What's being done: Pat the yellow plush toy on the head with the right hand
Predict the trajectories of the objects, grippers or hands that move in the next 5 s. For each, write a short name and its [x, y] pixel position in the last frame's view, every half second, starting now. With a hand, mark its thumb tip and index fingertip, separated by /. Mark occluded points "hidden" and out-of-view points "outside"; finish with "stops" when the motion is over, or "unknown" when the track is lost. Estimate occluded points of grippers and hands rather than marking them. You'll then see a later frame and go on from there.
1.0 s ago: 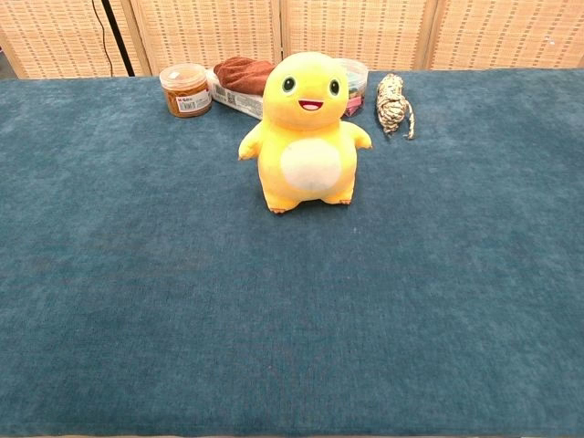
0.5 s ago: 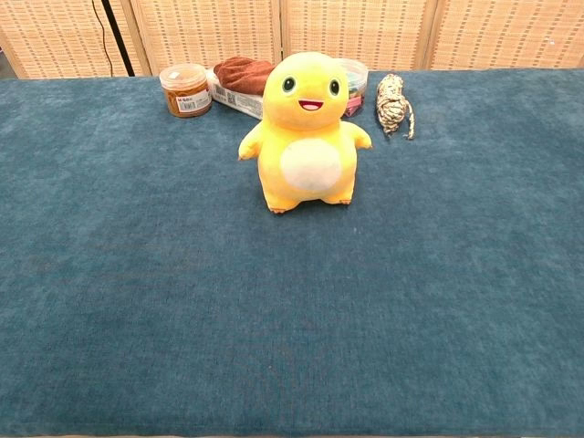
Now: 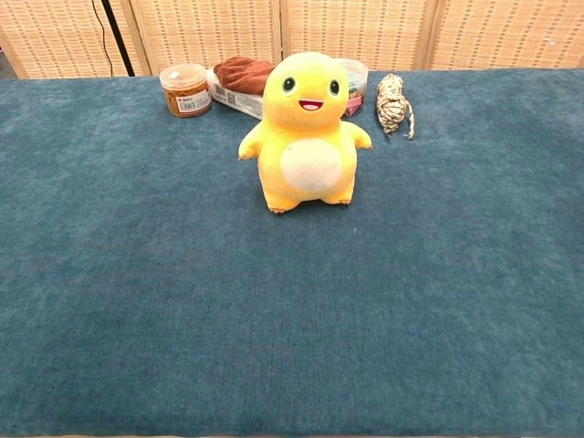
five-fingered robot hand: outside [553, 41]/[552, 0] [351, 26]/[342, 0] [277, 82]/[255, 0] [264, 124]/[237, 39] [265, 138]/[245, 62] [263, 154]/[247, 83] [259, 137]/[245, 63] [275, 80]/[263, 7] [381, 37]/[370, 0] outside

